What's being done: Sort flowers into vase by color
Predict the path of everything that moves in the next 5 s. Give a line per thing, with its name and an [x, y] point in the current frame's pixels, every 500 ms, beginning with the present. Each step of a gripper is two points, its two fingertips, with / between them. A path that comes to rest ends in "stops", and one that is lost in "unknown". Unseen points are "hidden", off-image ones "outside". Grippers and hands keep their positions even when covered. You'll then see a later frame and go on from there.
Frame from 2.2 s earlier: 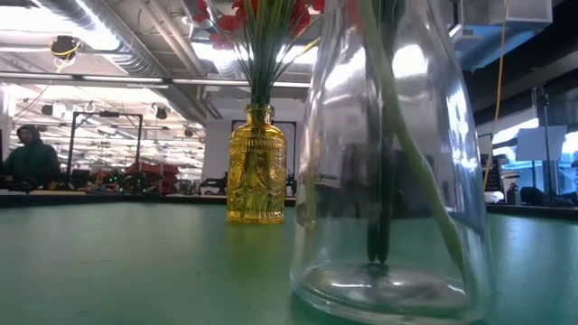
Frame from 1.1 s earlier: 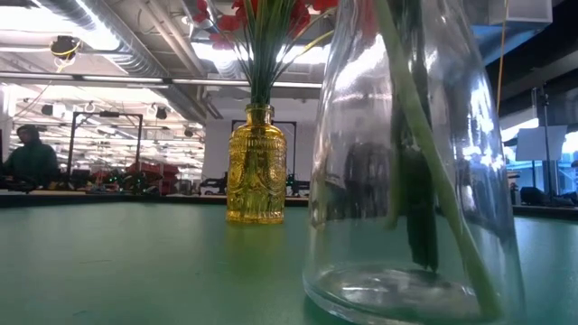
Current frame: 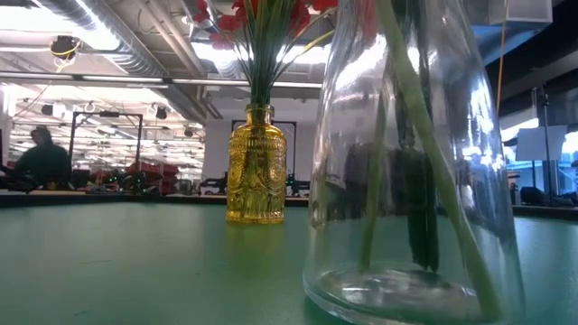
robot's left gripper: outside outside [207, 33]/[207, 33] [183, 34]/[183, 34] [178, 56]/[178, 56] [180, 78]/[180, 78] [180, 115]/[180, 115] [172, 87]/[172, 87] [160, 94]/[160, 94] stops
robot's right gripper: outside outside [435, 17]/[434, 18] [448, 28]/[448, 29] [453, 66]/[453, 66] [452, 86]/[452, 87] [454, 85]/[454, 85] [454, 86]/[453, 86] [450, 93]/[449, 94] [445, 101]/[444, 101] [445, 100]/[445, 100]

